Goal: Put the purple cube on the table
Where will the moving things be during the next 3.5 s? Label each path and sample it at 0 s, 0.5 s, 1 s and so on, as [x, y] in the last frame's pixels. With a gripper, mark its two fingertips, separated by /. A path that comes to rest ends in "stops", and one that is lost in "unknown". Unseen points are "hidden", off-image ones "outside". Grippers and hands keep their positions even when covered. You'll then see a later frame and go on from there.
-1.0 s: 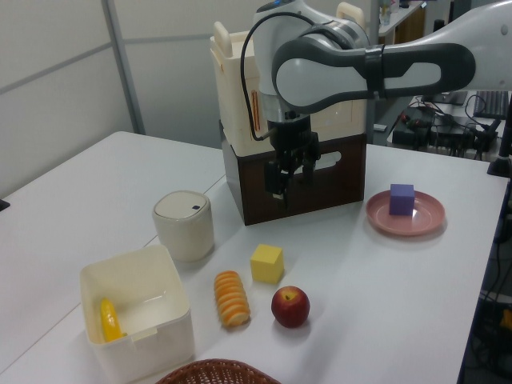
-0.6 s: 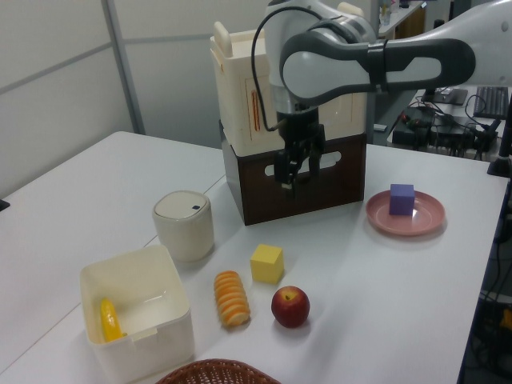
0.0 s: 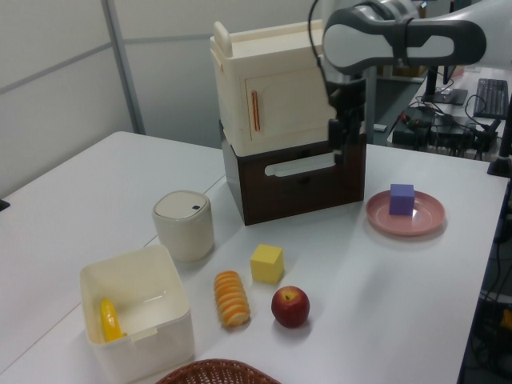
purple cube: [402, 199] [402, 199] [402, 199] [401, 200] [397, 191] [375, 183] [331, 216] [302, 253]
gripper: [355, 144]/[341, 162] [399, 145]/[391, 162] [410, 171]/[404, 188] [405, 190]/[401, 206] [400, 187]/[397, 198] [385, 172]/[379, 183] [335, 197]/[324, 209] [302, 205]/[282, 225]

